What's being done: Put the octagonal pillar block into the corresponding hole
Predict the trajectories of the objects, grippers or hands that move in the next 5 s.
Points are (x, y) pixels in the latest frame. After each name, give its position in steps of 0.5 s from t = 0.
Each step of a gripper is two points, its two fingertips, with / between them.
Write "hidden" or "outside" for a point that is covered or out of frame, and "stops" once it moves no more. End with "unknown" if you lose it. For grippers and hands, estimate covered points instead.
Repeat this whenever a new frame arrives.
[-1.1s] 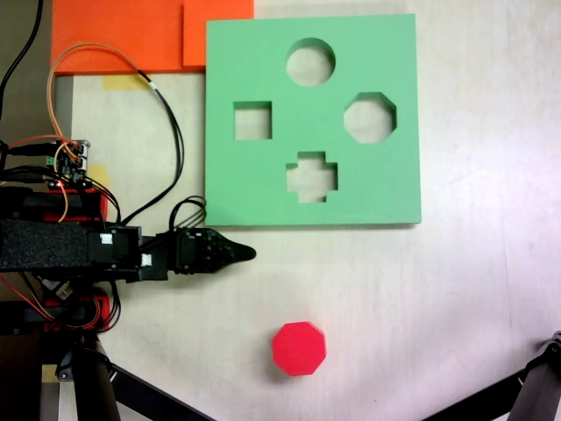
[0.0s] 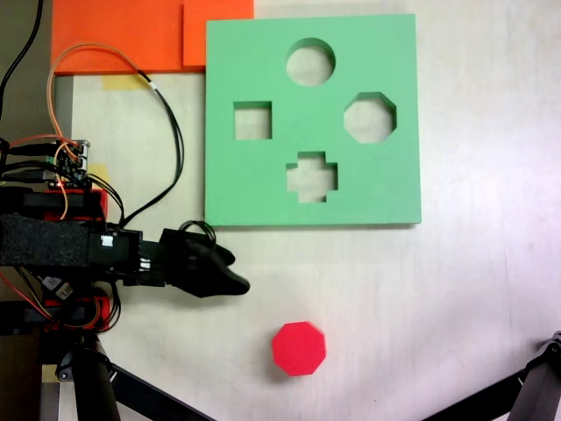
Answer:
red octagonal pillar block: (299, 349) (299, 349) (299, 349) (299, 349) (299, 349) (300, 351) (300, 338) (316, 262) (333, 185) (350, 132) (368, 116)
black robot gripper: (234, 260)/(249, 287) (251, 287)/(260, 327) (269, 313)/(271, 366) (286, 340)/(281, 406) (299, 336)/(297, 403) (300, 334)/(299, 382) (298, 318)/(296, 364) (313, 242)/(308, 287) (328, 166)/(320, 210) (347, 116)/(341, 159) (363, 103)/(365, 147)

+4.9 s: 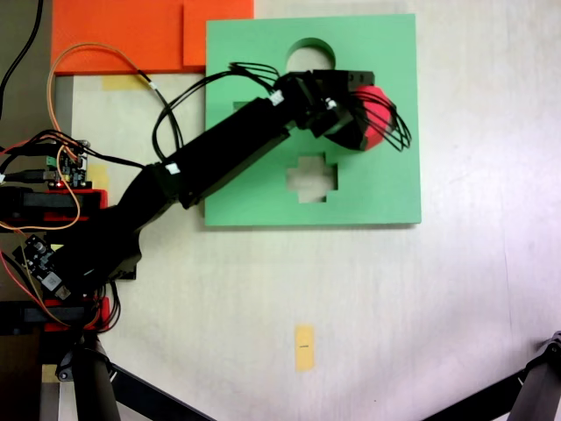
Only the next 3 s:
black robot gripper: (361, 104)/(362, 148) (369, 96)/(379, 140) (366, 96)/(378, 141) (352, 121)/(361, 173) (334, 154)/(341, 214) (304, 194)/(308, 237) (265, 241)/(267, 248)

